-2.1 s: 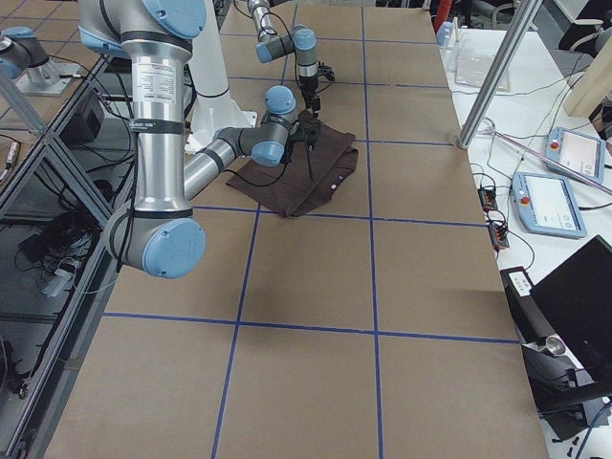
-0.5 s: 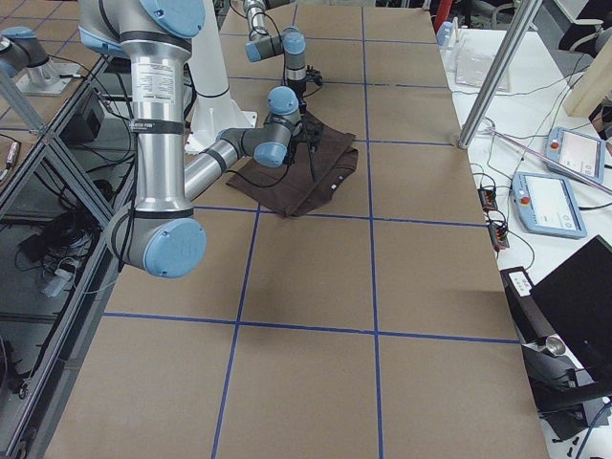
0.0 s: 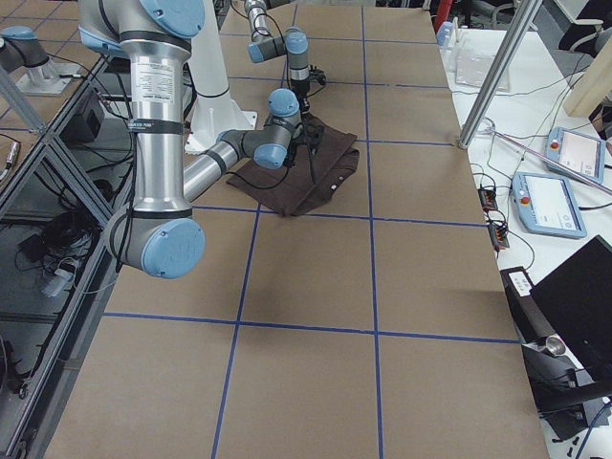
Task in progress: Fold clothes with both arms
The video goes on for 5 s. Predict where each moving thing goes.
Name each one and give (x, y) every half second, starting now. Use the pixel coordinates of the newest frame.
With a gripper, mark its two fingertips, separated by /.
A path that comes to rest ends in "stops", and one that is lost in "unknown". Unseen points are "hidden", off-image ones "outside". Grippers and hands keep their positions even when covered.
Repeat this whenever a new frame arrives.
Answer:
dark brown shirt: (298, 166) (315, 157) (331, 149) (338, 147) (346, 146) stops
robot's left gripper: (303, 118)/(303, 118) (323, 109)/(323, 110) (362, 105)/(363, 105) (391, 112)/(391, 112) (397, 114)/(399, 118) (393, 96)/(396, 105) (375, 74)/(377, 83) (366, 70)/(367, 78) (365, 71)/(366, 79) stops
robot's right gripper: (300, 142)/(292, 164) (301, 142)/(293, 164) (302, 144)/(294, 166) (303, 145)/(295, 167) (303, 145)/(295, 167) (310, 147)/(302, 168) (311, 137)/(306, 154) (303, 141)/(302, 155) (296, 148)/(294, 161) (294, 153)/(292, 165) (293, 157)/(291, 168)

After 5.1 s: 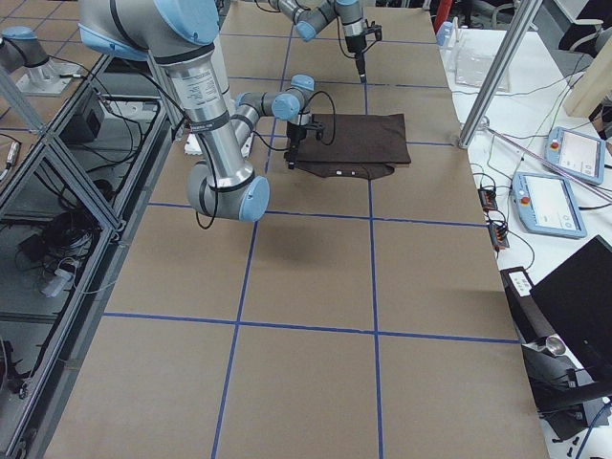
robot's right gripper: (293, 157)/(291, 169) (296, 163)/(293, 173) (303, 166)/(299, 176) (315, 156)/(314, 167) (339, 154)/(338, 166) (347, 156)/(347, 168) (347, 158)/(347, 170) (346, 160)/(346, 171) (347, 163)/(347, 174) (352, 171)/(352, 183) (357, 166)/(358, 180)

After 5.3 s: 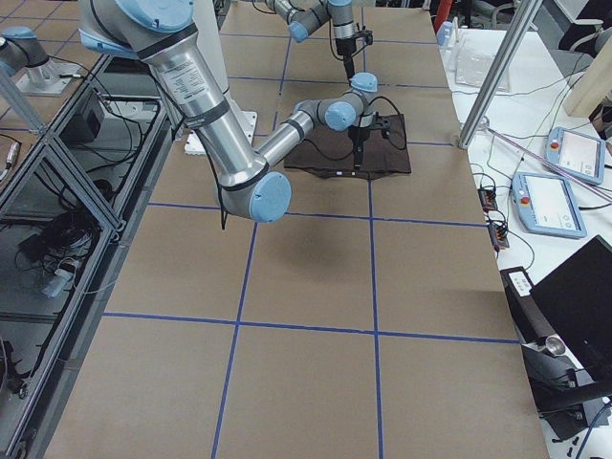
robot's left gripper: (346, 81)/(349, 88) (311, 89)/(318, 96) (287, 103)/(296, 110) (288, 108)/(297, 116) (289, 113)/(297, 121) (290, 116)/(297, 122) (293, 116)/(297, 120) (294, 118)/(294, 118) (293, 113)/(293, 113) stops
robot's right gripper: (353, 150)/(354, 167) (337, 128)/(336, 147) (327, 122)/(325, 141) (326, 122)/(323, 141) (326, 123)/(323, 142) (326, 123)/(323, 142) (326, 122)/(323, 141) (325, 122)/(323, 141) (324, 123)/(320, 142) (312, 131)/(302, 147) (300, 139)/(286, 152)

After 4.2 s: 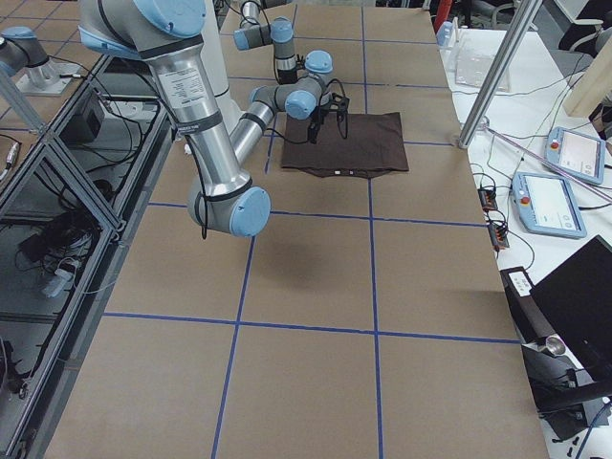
dark brown shirt: (345, 143) (345, 143) (344, 142) (344, 142) (344, 142) (344, 142) (344, 142) (345, 142) (345, 142) (342, 141) (331, 135)
robot's left gripper: (292, 111)/(292, 111) (292, 110)/(292, 110) (292, 110)/(292, 110) (292, 110)/(292, 110) (292, 110)/(293, 110) (293, 110)/(293, 110) (293, 110)/(293, 110) (293, 109)/(293, 110) (293, 110)/(293, 110) (291, 107)/(291, 107) (281, 94)/(281, 94)
robot's right gripper: (319, 126)/(312, 143) (305, 136)/(292, 150) (298, 144)/(283, 157) (297, 152)/(283, 164) (297, 155)/(282, 167) (297, 156)/(282, 167) (296, 159)/(285, 167) (298, 160)/(289, 167) (295, 161)/(294, 161) (295, 154)/(294, 155) (283, 142)/(282, 143)

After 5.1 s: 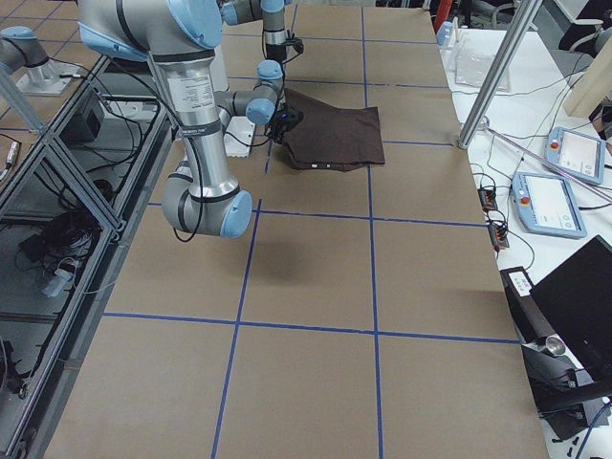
dark brown shirt: (330, 134) (333, 134) (335, 134) (341, 135) (346, 136) (348, 137) stops
robot's left gripper: (279, 92)/(279, 93) (275, 88)/(275, 89) (306, 84)/(306, 84) (333, 93)/(333, 93) (344, 94)/(344, 94) (354, 99)/(355, 99) (371, 88)/(377, 95) (376, 78)/(381, 86) (373, 52)/(375, 59) (376, 11)/(373, 22) outside
robot's right gripper: (281, 141)/(280, 142) (282, 135)/(281, 136) (316, 131)/(315, 132) (342, 139)/(341, 140) (353, 143)/(352, 143) (370, 144)/(365, 149) (382, 139)/(368, 153) (373, 121)/(360, 137) (368, 118)/(359, 135) (383, 160)/(385, 180) (365, 242)/(372, 269)

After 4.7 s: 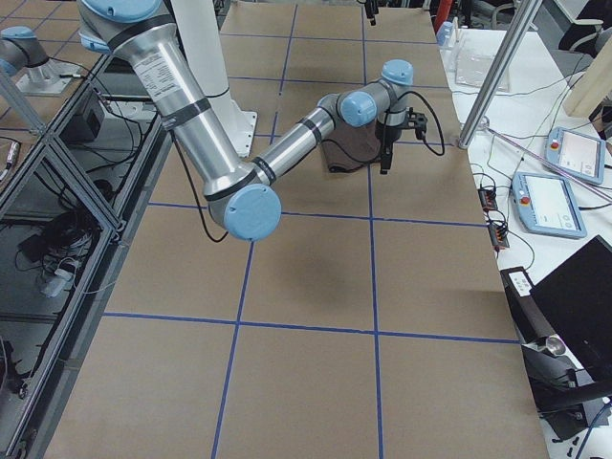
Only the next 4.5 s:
robot's left gripper: outside/(371, 11) outside outside outside stops
robot's right gripper: (384, 182)/(388, 204) (355, 262)/(360, 291) (351, 261)/(355, 292) (331, 269)/(330, 302) (321, 284)/(317, 319) (325, 291)/(322, 326) stops

